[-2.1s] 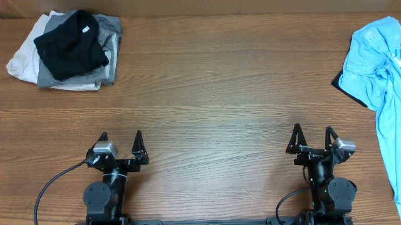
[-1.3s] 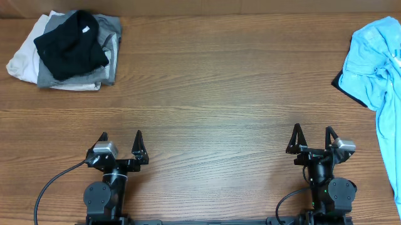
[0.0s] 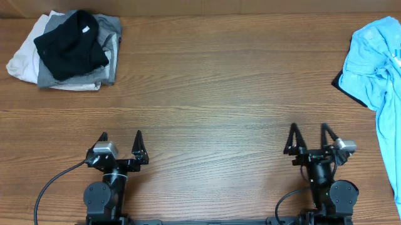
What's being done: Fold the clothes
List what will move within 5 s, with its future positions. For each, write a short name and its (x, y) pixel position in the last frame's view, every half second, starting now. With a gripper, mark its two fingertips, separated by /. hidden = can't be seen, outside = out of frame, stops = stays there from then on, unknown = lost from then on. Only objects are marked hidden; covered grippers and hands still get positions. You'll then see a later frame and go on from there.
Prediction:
robot's right gripper: (292, 125)/(321, 124) (284, 136)/(307, 119) (321, 67)/(357, 76) (329, 58)/(363, 67) (350, 68)/(382, 77) (342, 67)/(369, 73) (340, 68)/(363, 72) (343, 68)/(361, 71) (342, 64)/(357, 68) (348, 64)/(360, 68) (346, 68)/(357, 71)

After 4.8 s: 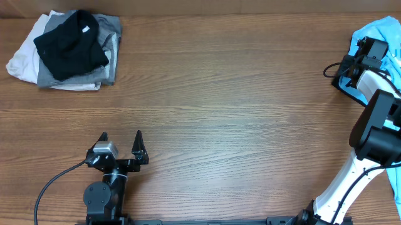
light blue printed t-shirt: (383, 84) (383, 84) (384, 84) (384, 84) (370, 91) (347, 103) (302, 114) (266, 121) stops
robot's left gripper: (107, 133)/(138, 131) (107, 133)/(138, 131) (107, 133)/(138, 131) (107, 133)/(138, 131) (107, 133)/(138, 131) (107, 133)/(138, 131) (107, 133)/(138, 131) (107, 133)/(138, 131) (107, 133)/(138, 131) (107, 133)/(138, 131) (121, 128)/(152, 134)
robot's right gripper: (348, 65)/(360, 68) (350, 69)/(354, 70) (356, 65)/(357, 65) (357, 58)/(359, 59) (346, 48)/(346, 48) (261, 29)/(261, 29) (164, 64)/(164, 64) (130, 91)/(145, 85) (234, 41)/(262, 51) (307, 65)/(337, 90) (318, 97)/(351, 122)

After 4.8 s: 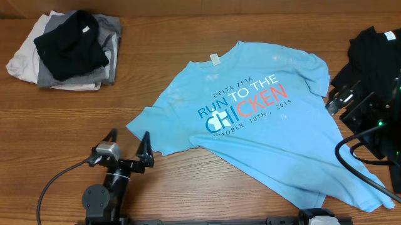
light blue printed t-shirt: (266, 121) (266, 121) (266, 121) (266, 121) (266, 121) (265, 122) (247, 124) (217, 127) (212, 128) stops
robot's left gripper: (116, 130)/(146, 132) (119, 124)/(152, 128) (131, 132)/(159, 129) (125, 139)/(153, 135) (127, 134)/(154, 132) (134, 134)/(146, 133) (122, 133)/(123, 133) (92, 149)/(92, 149) stops
robot's right gripper: (329, 93)/(361, 122) (301, 106)/(332, 130) (301, 109)/(332, 133) (301, 107)/(333, 130) (296, 112)/(328, 134) (296, 111)/(327, 133) (296, 104)/(327, 126) (273, 80)/(299, 97) (263, 80)/(282, 91) (264, 85)/(279, 94) (265, 85)/(277, 93)

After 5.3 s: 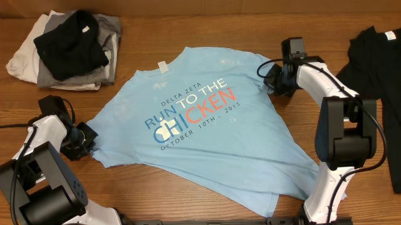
light blue printed t-shirt: (212, 128) (212, 126) (215, 110) (217, 109) stops
robot's left gripper: (90, 150)/(91, 149) (91, 149)/(91, 149) (113, 137)/(114, 136) (122, 133)/(126, 131) (115, 139)/(118, 137) (110, 143)/(113, 140) stops
robot's right gripper: (272, 86)/(272, 86) (273, 56)/(273, 56) outside/(298, 16) (306, 19)/(332, 43) (334, 55)/(363, 88) (297, 168)/(320, 197) (278, 171)/(300, 196) (261, 171)/(286, 193) (259, 183)/(282, 204) (258, 186)/(280, 202) (262, 190)/(269, 195)

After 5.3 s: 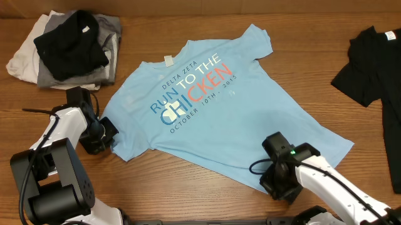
light blue printed t-shirt: (219, 112) (211, 108) (185, 128) (232, 191) (205, 136) (215, 108) (222, 98) stops
robot's left gripper: (111, 145)/(111, 145) (98, 139)/(98, 139) (53, 149)/(53, 149) (7, 199)/(8, 199) (40, 38)/(40, 38) (124, 14)/(124, 14) (131, 40)/(156, 29) (135, 59)/(155, 52) (119, 48)/(119, 48) (119, 60)/(119, 60) (112, 57)/(112, 57)
robot's right gripper: (272, 195)/(272, 195) (284, 139)/(284, 139) (342, 105)/(342, 105) outside (350, 24)/(351, 25) outside/(338, 1) (296, 19)/(321, 35) (285, 36)/(311, 51) (281, 44)/(306, 58) (281, 45)/(305, 59) (281, 49)/(305, 63)

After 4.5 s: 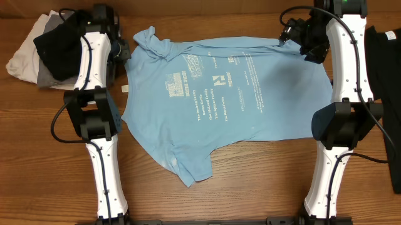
stack of folded black, grey and white clothes: (68, 51) (68, 51) (54, 53) (46, 54) stops
robot's left gripper: (119, 60)/(119, 60) (112, 57)/(112, 57) (82, 67)/(86, 65) (81, 43)/(105, 35) (95, 27)/(131, 15) (111, 76)/(150, 67) (154, 148)/(184, 149) (164, 178)/(181, 177) (168, 183)/(184, 181) (171, 182)/(185, 179) (176, 181)/(176, 181)
robot's right gripper: (281, 45)/(305, 59) (281, 49)/(305, 63) (281, 50)/(306, 64) (298, 33)/(328, 52) (307, 50)/(343, 70) (323, 97)/(362, 119) (327, 74)/(360, 98) (326, 70)/(353, 93) (331, 69)/(356, 93) (332, 72)/(357, 96) (319, 101)/(337, 119)

